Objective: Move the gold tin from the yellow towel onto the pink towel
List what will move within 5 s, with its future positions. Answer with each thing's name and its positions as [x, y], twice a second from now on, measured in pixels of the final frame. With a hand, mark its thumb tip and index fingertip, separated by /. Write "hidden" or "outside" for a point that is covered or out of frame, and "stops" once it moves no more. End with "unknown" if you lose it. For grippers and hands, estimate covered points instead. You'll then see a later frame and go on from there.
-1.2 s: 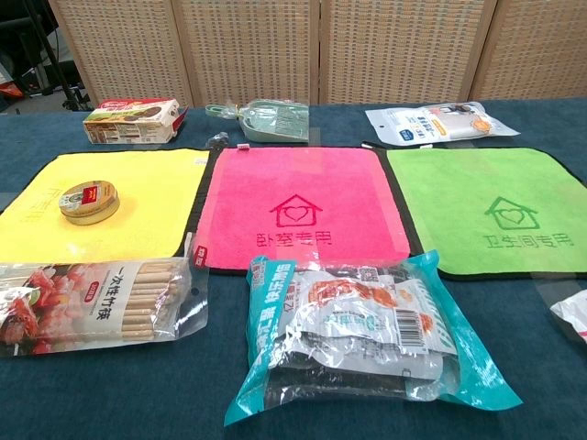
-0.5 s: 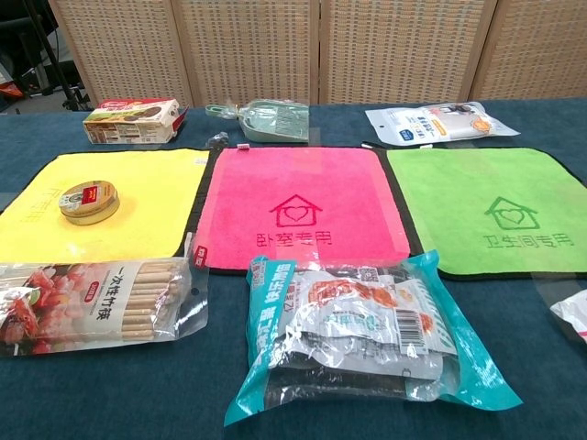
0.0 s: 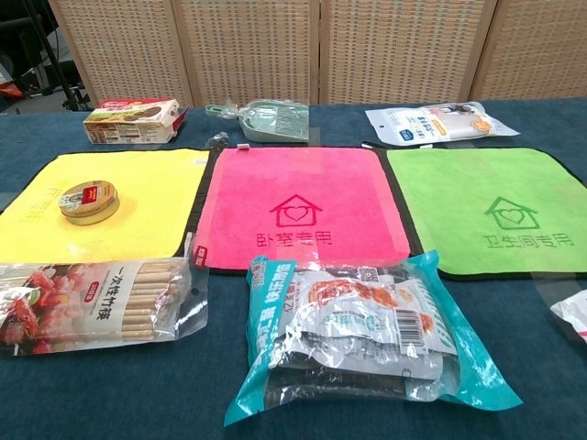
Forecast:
round gold tin: [89, 203] [89, 203] [89, 203] [89, 203] [89, 203] [89, 203] [100, 204] [119, 207] [141, 212] [166, 216] [191, 216]
five-fingered robot hand: outside outside outside [4, 169]/[6, 159] [26, 166]/[29, 155] [57, 167]/[59, 156] [81, 168]/[83, 158] [103, 168]/[104, 158] [122, 172]/[126, 162] [148, 175]/[151, 165] [175, 177]/[175, 166]

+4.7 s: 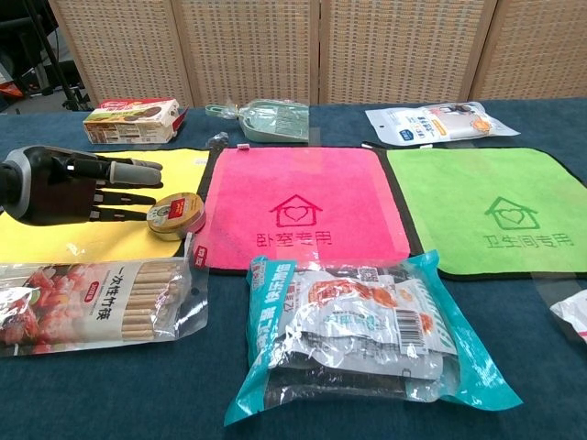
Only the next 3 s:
round gold tin: [176, 216] [201, 216] [225, 216] [251, 219] [283, 219] [304, 219] [308, 219]
five-fingered robot hand: [159, 177]/[160, 167] [186, 178]/[185, 166] [213, 179]/[210, 165] [244, 182]/[238, 167] [283, 182]/[270, 165] [302, 171]/[284, 153] [230, 144]/[219, 97]

